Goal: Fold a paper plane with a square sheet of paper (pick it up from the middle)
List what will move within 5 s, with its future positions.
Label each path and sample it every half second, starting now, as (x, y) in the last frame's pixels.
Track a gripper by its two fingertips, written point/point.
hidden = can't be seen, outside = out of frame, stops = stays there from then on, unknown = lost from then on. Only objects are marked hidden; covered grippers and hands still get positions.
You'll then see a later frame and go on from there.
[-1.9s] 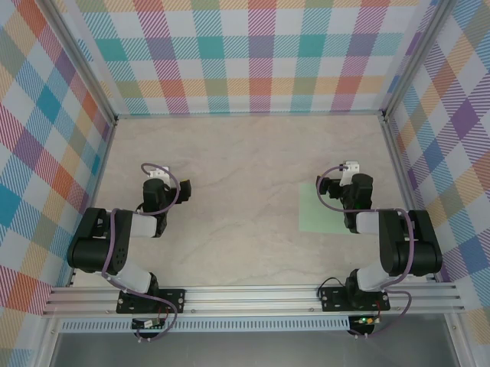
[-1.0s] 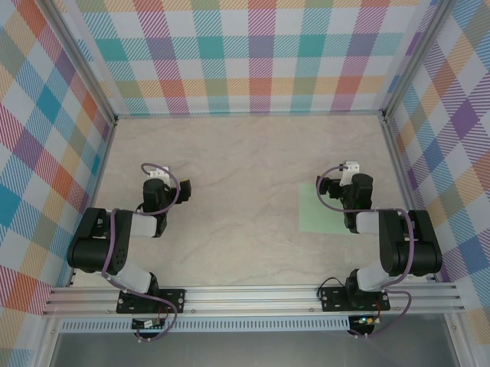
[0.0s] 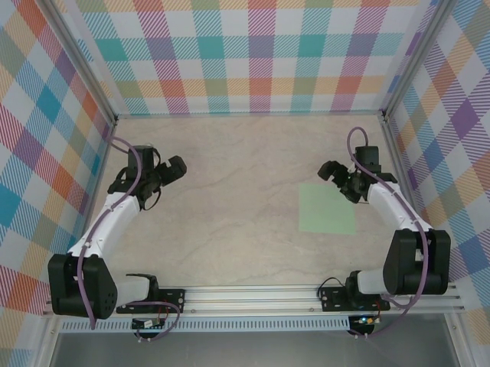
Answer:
light green square paper: (328, 209) (326, 208) (313, 208) (292, 211) (287, 216) stops
robot's left gripper: (156, 177)/(179, 165) (166, 190)/(188, 177) (166, 193)/(189, 180) (168, 195)/(191, 182) stops
robot's right gripper: (322, 173)/(343, 189) (311, 194)/(329, 212) (295, 199)/(316, 214) (262, 216)/(286, 225) (267, 211)/(294, 209) (268, 216)/(294, 213) (270, 217)/(294, 214) (272, 216)/(293, 214) (274, 215)/(292, 214) (272, 211)/(297, 210) (273, 222)/(298, 221)

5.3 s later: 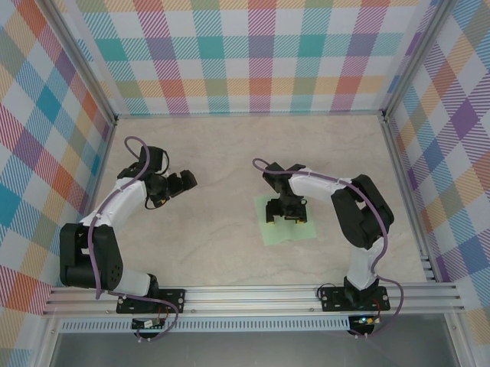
light green square paper: (286, 217) (283, 218) (255, 209) (260, 212) (268, 215) (270, 216) (271, 216) stops
robot's left gripper: (169, 197)/(192, 185) (171, 198)/(193, 185) (192, 208)/(213, 196) (209, 199)/(228, 187) (227, 207)/(244, 198) (254, 214)/(265, 209) (265, 213)/(271, 210) (269, 211)/(270, 211) (275, 211)/(275, 211) (290, 219)/(290, 219) (275, 214)/(275, 214)
robot's right gripper: (274, 222)/(295, 222) (275, 219)/(285, 220) (258, 210)/(262, 211) (261, 209)/(265, 211) (277, 217)/(283, 220) (279, 219)/(288, 223) (279, 219)/(288, 222) (280, 218)/(289, 221) (297, 208)/(312, 214) (320, 209)/(338, 222) (300, 203)/(318, 214)

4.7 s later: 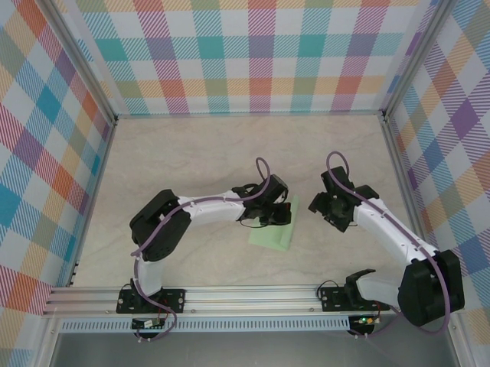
robot's left gripper: (288, 220)/(288, 220) (266, 216)/(266, 216) (260, 216)/(260, 216) (256, 217)/(256, 217) (245, 217)/(253, 215) (237, 212)/(246, 210) (230, 213)/(239, 210) (226, 214)/(236, 211) (230, 213)/(240, 210) (234, 213)/(243, 209) (239, 215)/(248, 211)
robot's right gripper: (316, 209)/(334, 221) (291, 205)/(308, 215) (272, 213)/(288, 220) (270, 214)/(283, 220) stops

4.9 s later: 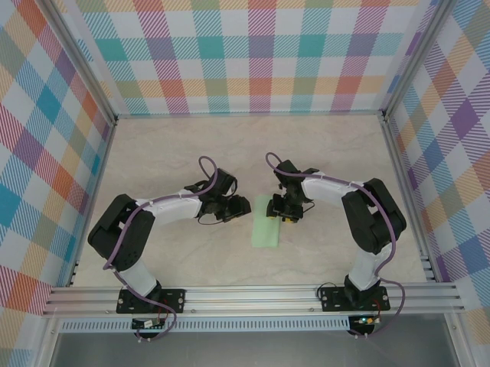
robot's left gripper: (239, 214)/(248, 211) (238, 214)/(247, 211) (228, 214)/(237, 210) (239, 213)/(246, 209) (245, 214)/(252, 211) (245, 214)/(252, 211) (245, 215)/(252, 211) (246, 216)/(253, 212) (251, 215)/(257, 212) (257, 215)/(260, 213) (258, 216)/(260, 215)

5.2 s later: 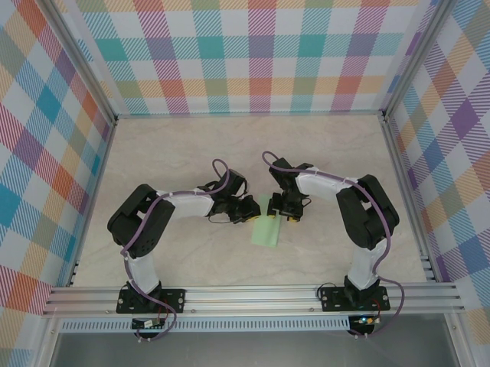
robot's right gripper: (272, 217)/(287, 220) (272, 217)/(287, 220) (272, 217)/(287, 220) (273, 217)/(287, 220) (273, 217)/(287, 220) (273, 218)/(287, 220) (273, 218)/(288, 220) (271, 216)/(287, 219) (268, 206)/(275, 209) (265, 216)/(270, 218) (269, 222)/(272, 224)

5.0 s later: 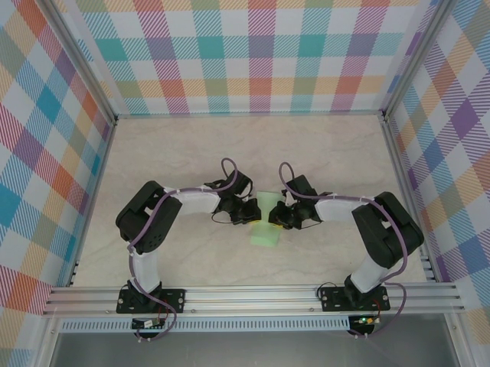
robot's right gripper: (269, 222)/(272, 223) (272, 220)/(276, 221) (271, 213)/(274, 215) (271, 208)/(274, 209) (274, 201)/(277, 203) (274, 191)/(277, 193) (275, 184)/(277, 186) (274, 218)/(277, 220) (277, 234)/(280, 236) (276, 232)/(279, 234) (277, 240)/(280, 242)

